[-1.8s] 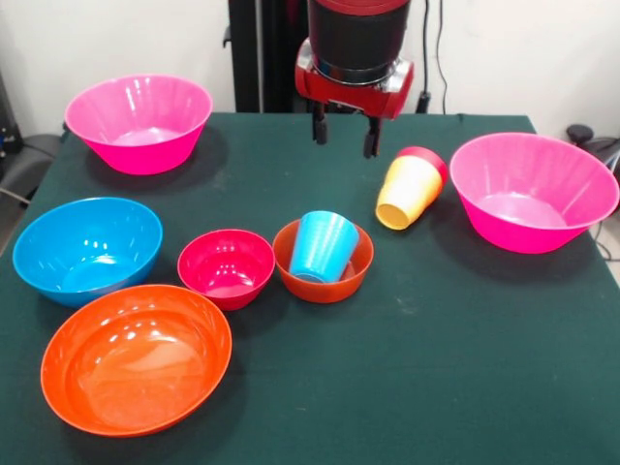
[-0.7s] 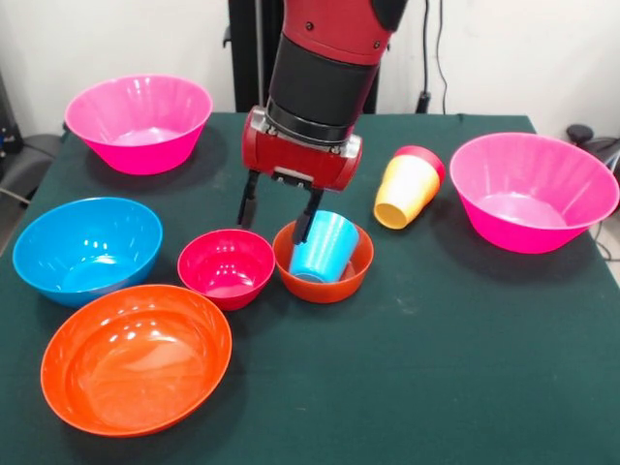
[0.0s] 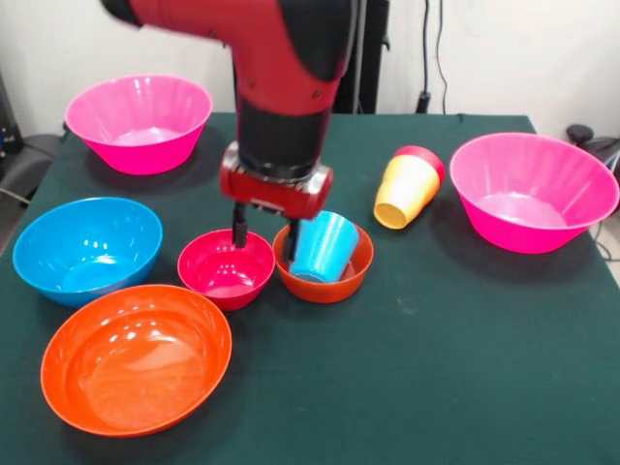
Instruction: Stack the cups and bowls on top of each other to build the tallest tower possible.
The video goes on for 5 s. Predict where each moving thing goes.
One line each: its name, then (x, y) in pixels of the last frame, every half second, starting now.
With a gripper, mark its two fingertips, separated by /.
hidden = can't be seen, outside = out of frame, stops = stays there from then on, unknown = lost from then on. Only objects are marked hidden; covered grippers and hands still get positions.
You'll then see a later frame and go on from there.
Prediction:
small red bowl: (226, 268) (228, 256) (230, 246) stops
small orange bowl: (323, 261) (339, 260) (352, 259) stops
light blue cup: (323, 247) (340, 246) (354, 246) stops
gripper: (285, 259)/(249, 248) (269, 274)/(239, 263) (291, 229)/(260, 219) (289, 203)/(289, 203) (303, 205)/(289, 201) (316, 214)/(283, 205) (313, 238)/(280, 230) (315, 242)/(282, 234) (307, 243)/(274, 235) (295, 250)/(260, 240) (288, 259)/(255, 248)

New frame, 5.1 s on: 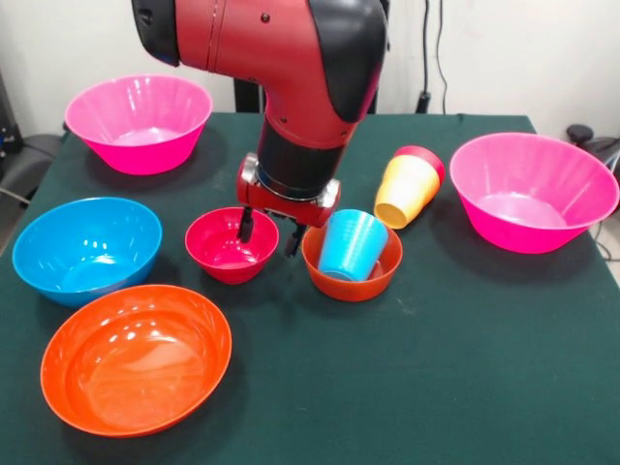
small red bowl: (232, 244) (232, 244) (232, 244) (232, 244) (232, 244) (232, 242) (222, 248) stops
small orange bowl: (352, 259) (352, 259) (352, 259) (352, 259) (352, 259) (357, 257) (348, 247) (340, 240) stops
light blue cup: (352, 245) (352, 245) (352, 245) (352, 245) (352, 245) (361, 244) (351, 234) (342, 227) stops
gripper: (287, 257)/(253, 246) (283, 197)/(247, 185) (294, 216)/(257, 204) (315, 239)/(278, 227) (327, 249)/(292, 239) (324, 257)/(292, 247) (316, 227)/(287, 215) (292, 198)/(263, 184) (251, 224)/(219, 209) (229, 237)/(195, 222) (255, 239)/(221, 225)

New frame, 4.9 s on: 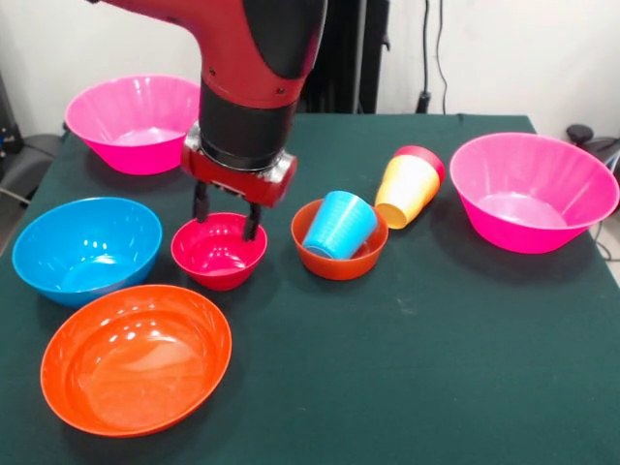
gripper: (244, 239)/(209, 225) (288, 232)/(254, 222) (294, 219)/(262, 215) (238, 211)/(205, 214) (286, 216)/(253, 226) (334, 215)/(301, 226) (334, 219)/(303, 229) (328, 217)/(298, 227) (314, 214)/(284, 223) (295, 213)/(265, 221) (289, 216)/(259, 224)

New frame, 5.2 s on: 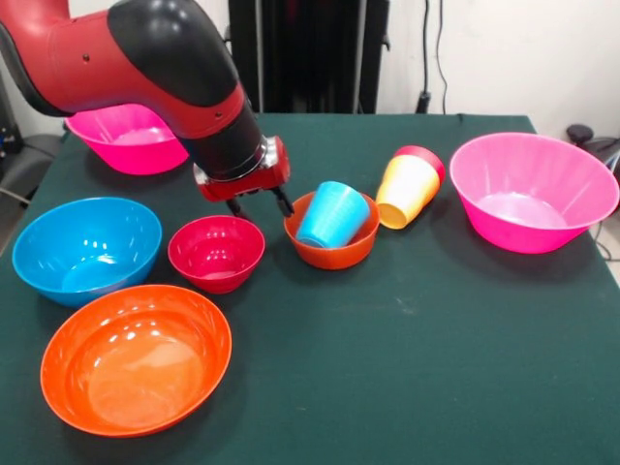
small red bowl: (216, 253) (215, 254) (215, 254) (215, 254) (215, 254) (227, 246) (231, 245) (232, 245) stops
gripper: (288, 216)/(258, 224) (272, 199)/(241, 206) (265, 193)/(232, 199) (260, 212)/(227, 218) (251, 228)/(218, 233) (263, 237)/(231, 243) (269, 243)/(238, 249) (269, 243)/(239, 250) (287, 229)/(257, 238) (306, 221)/(276, 233) (293, 212)/(260, 224)

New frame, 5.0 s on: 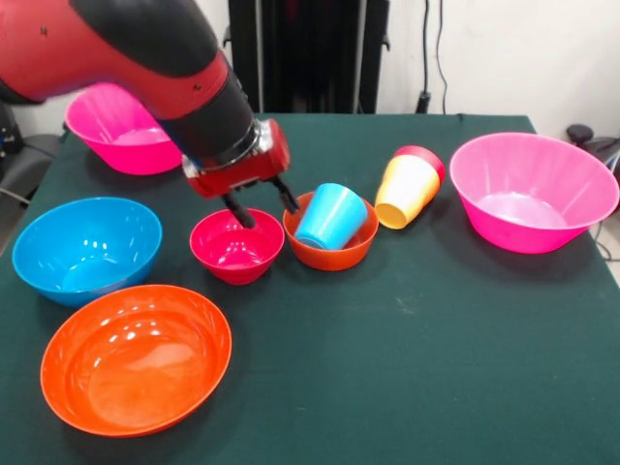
gripper: (294, 213)/(262, 224) (258, 158)/(219, 165) (267, 96)/(217, 91) (310, 100)/(262, 96) (293, 127)/(250, 123) (294, 157)/(254, 154) (296, 171)/(258, 169) (301, 180)/(265, 178) (297, 195)/(261, 194) (281, 203)/(245, 204) (288, 190)/(249, 194)

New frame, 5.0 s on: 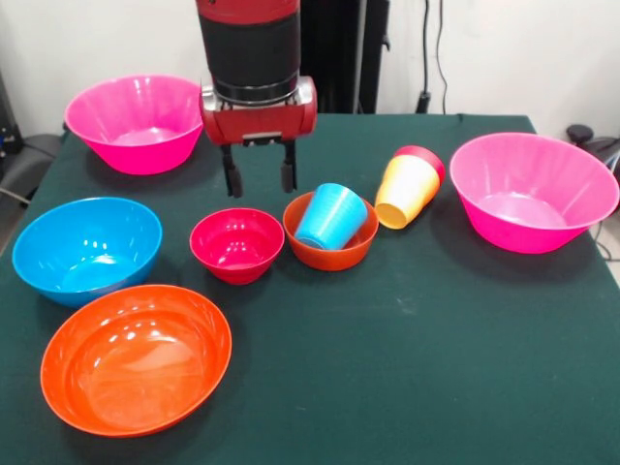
gripper: (288, 190)/(249, 194) (299, 174)/(259, 182) (304, 170)/(265, 180) (308, 198)/(274, 209) (308, 209)/(276, 220) (295, 217)/(262, 227) (294, 235)/(262, 246) (282, 229)/(248, 239) (282, 224)/(247, 233) (295, 209)/(261, 219) (309, 207)/(277, 218)

